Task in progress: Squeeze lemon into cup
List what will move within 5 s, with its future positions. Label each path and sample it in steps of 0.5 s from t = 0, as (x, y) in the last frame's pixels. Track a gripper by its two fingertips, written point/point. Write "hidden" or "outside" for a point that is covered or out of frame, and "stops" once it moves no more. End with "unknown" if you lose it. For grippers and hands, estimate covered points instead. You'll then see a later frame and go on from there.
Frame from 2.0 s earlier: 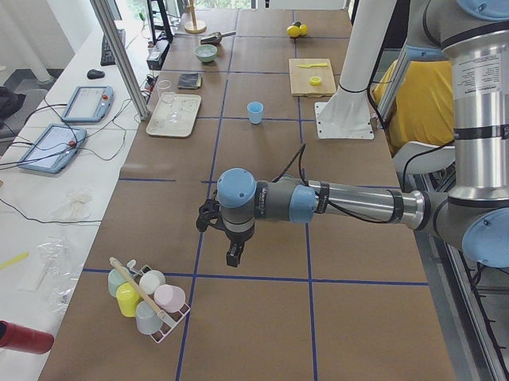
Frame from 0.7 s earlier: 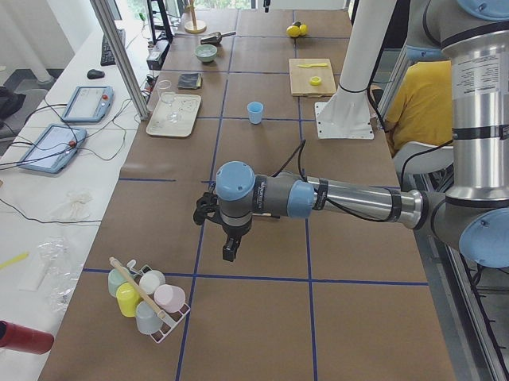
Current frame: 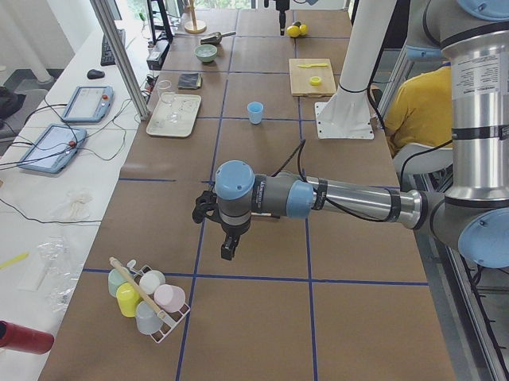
yellow lemon slice: (315, 79) (315, 79) (315, 79) (315, 79) (315, 80) (314, 80) (314, 80) (312, 79) (311, 78) (308, 76) (305, 75)
robot's right gripper: (280, 37)/(280, 32) (300, 58)/(299, 52) (313, 72)/(312, 64) (315, 82)/(314, 74) (314, 85)/(314, 76) (313, 85)/(313, 77) (313, 85)/(313, 79) (310, 83)/(310, 78) (309, 80)/(309, 77) (307, 76)/(307, 73) (304, 73)/(305, 71)

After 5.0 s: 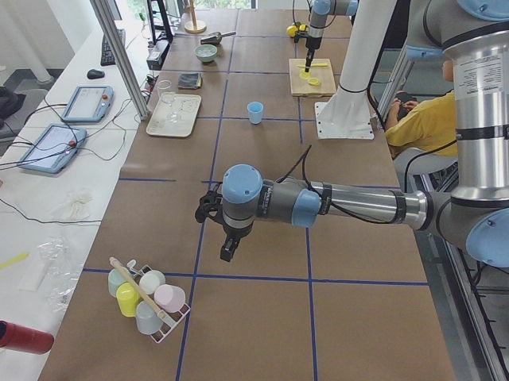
yellow lemon slice: (305, 75) (297, 75) (288, 76) (277, 78) (260, 85) (258, 92) (257, 99) (255, 106) hidden hidden hidden
robot's right gripper: (304, 73)/(304, 71) (298, 70)/(299, 68) (292, 70)/(293, 69) (277, 77)/(278, 75) (259, 84)/(261, 83) (252, 94)/(254, 92) (251, 101)/(253, 99) (254, 105)/(257, 103) (253, 106)/(258, 102) (252, 107)/(257, 102) (252, 92)/(259, 86)

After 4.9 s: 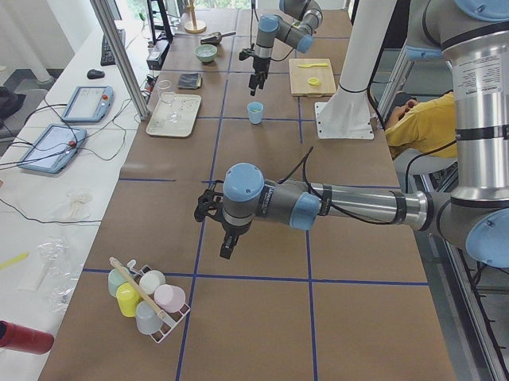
steel muddler with black tip: hidden hidden (254, 213) (254, 213) (254, 213) (254, 213) (254, 213) (252, 203) (251, 193) (249, 174) (247, 142)
robot's left gripper: (228, 253)/(238, 227) (229, 229)/(235, 205) (235, 218)/(239, 198) (243, 218)/(246, 200) (244, 220)/(247, 203) (242, 220)/(245, 204) (242, 220)/(245, 206) (243, 218)/(245, 211) (242, 209)/(244, 203) (233, 173)/(236, 168) (233, 126)/(236, 121)
robot's right gripper: (251, 98)/(258, 92) (254, 73)/(259, 67) (254, 65)/(257, 57) (254, 62)/(256, 55) (254, 63)/(256, 55) (254, 63)/(256, 55) (254, 63)/(256, 55) (254, 63)/(256, 55) (254, 63)/(256, 55) (255, 61)/(257, 53) (257, 57)/(259, 49)

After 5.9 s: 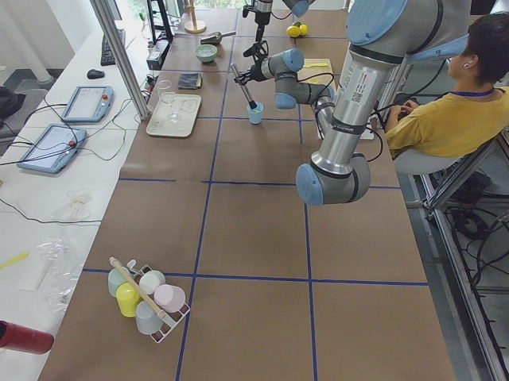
steel muddler with black tip: (243, 87) (245, 85) (247, 84) (249, 85) (251, 93) (252, 97) (252, 92) (252, 77) (248, 85) (243, 94) (241, 116)
robot's left gripper: (235, 81)/(239, 78) (237, 72)/(240, 69) (239, 74)/(242, 70) (243, 80)/(246, 77) (245, 88)/(248, 85) (245, 93)/(248, 90) (245, 92)/(248, 89) (246, 72)/(249, 69) (243, 62)/(246, 59) (238, 79)/(242, 76) (230, 108)/(234, 105)

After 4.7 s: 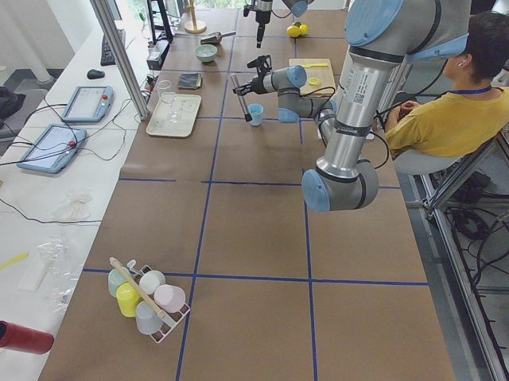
steel muddler with black tip: (241, 98) (241, 133) (240, 168) (242, 194) (246, 210) (247, 214) (247, 216) stops
robot's left gripper: (233, 92)/(237, 90) (228, 127)/(232, 124) (226, 171)/(229, 166) (233, 206)/(234, 200) (236, 217)/(236, 212) (236, 220)/(237, 215) stops

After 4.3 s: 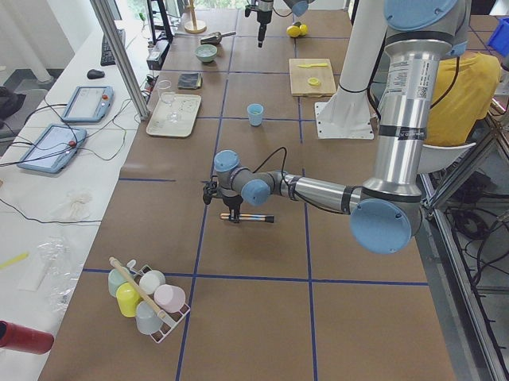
robot's left gripper: (237, 223)/(238, 217) (237, 223)/(238, 217) (236, 225)/(238, 214) (234, 220)/(238, 202) (227, 218)/(233, 197) (229, 250)/(238, 225) (238, 273)/(246, 245) (254, 283)/(259, 254) (254, 279)/(256, 249) (255, 262)/(261, 235) (254, 265)/(261, 238)
robot's right gripper: (258, 48)/(260, 41) (258, 48)/(260, 41) (258, 48)/(260, 41) (258, 47)/(260, 40) (257, 35)/(258, 29) (255, 19)/(255, 13) (260, 4)/outside stops

